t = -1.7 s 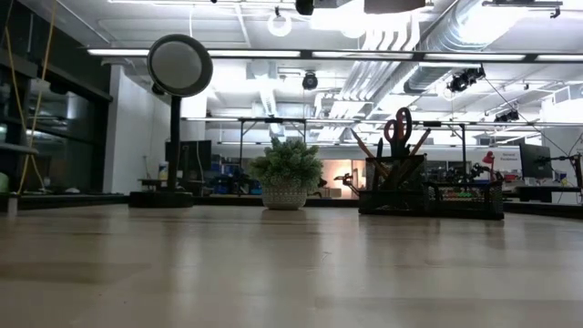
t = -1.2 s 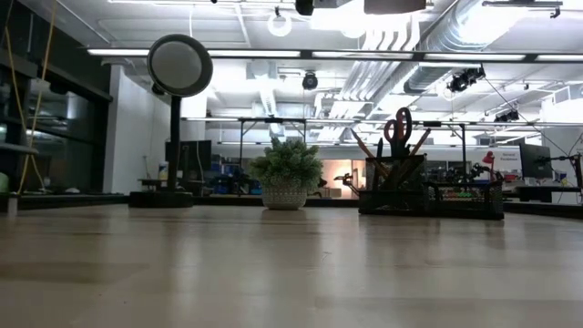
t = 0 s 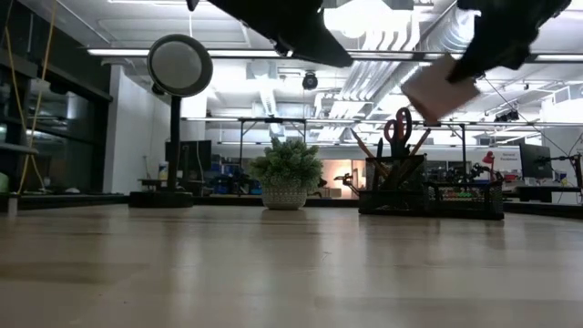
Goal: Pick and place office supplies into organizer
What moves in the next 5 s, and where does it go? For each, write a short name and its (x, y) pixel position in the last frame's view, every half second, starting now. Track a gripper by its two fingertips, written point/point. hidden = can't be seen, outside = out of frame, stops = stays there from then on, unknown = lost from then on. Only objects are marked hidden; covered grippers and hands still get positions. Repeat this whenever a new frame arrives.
pink sticky note pad: (439, 87) (475, 119) (476, 135) (467, 147) (461, 159) (467, 178) (467, 190) (465, 193) stops
robot's left gripper: (345, 63)/(350, 63) (335, 87)/(337, 85) (330, 93)/(328, 90) (327, 96)/(323, 91) stops
robot's right gripper: (449, 82)/(449, 82) (489, 111)/(489, 111) (476, 134)/(477, 135) (468, 147)/(468, 147) (465, 150)/(465, 150) (470, 169)/(470, 169) (470, 173)/(469, 174) (467, 174)/(466, 172) (459, 174)/(458, 171) (466, 169)/(466, 168) (468, 169)/(468, 169)

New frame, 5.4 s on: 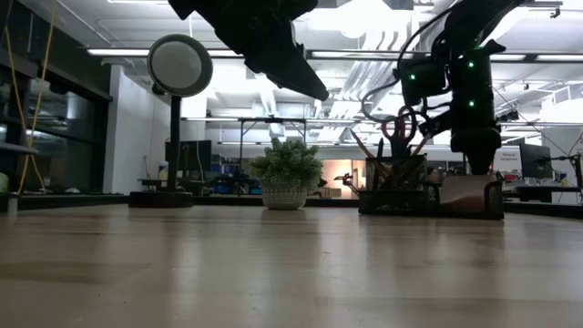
robot's left gripper: (326, 97)/(322, 92) (326, 97)/(322, 93) (322, 101)/(318, 97) (317, 109)/(312, 106) (321, 108)/(316, 104) (322, 106)/(318, 103) (325, 104)/(321, 100) (325, 103)/(322, 99) (328, 100)/(325, 96) (332, 94)/(328, 87) (306, 138)/(307, 130)
robot's right gripper: (482, 182)/(482, 182) (474, 182)/(474, 182) (491, 141)/(491, 141) (460, 91)/(460, 91) (456, 77)/(456, 77) (463, 64)/(463, 64) (467, 68)/(467, 68) (475, 47)/(475, 47) (478, 59)/(478, 59) (486, 63)/(486, 63) (485, 64)/(485, 64)

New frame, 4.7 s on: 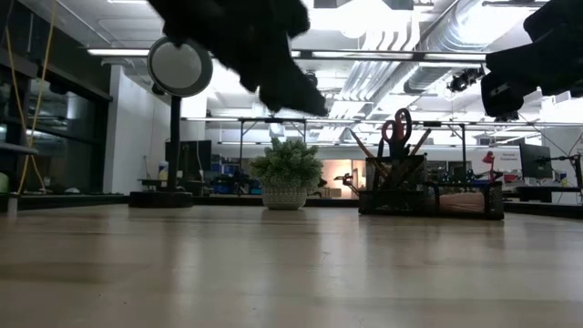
robot's left gripper: (326, 112)/(323, 105) (282, 137)/(282, 128) (228, 116)/(227, 114) (195, 110)/(195, 110) (195, 96)/(195, 96) (183, 92)/(183, 92) (165, 74)/(165, 74) (152, 77)/(152, 77) (146, 68)/(146, 68) (152, 90)/(152, 90) (152, 90)/(152, 90)

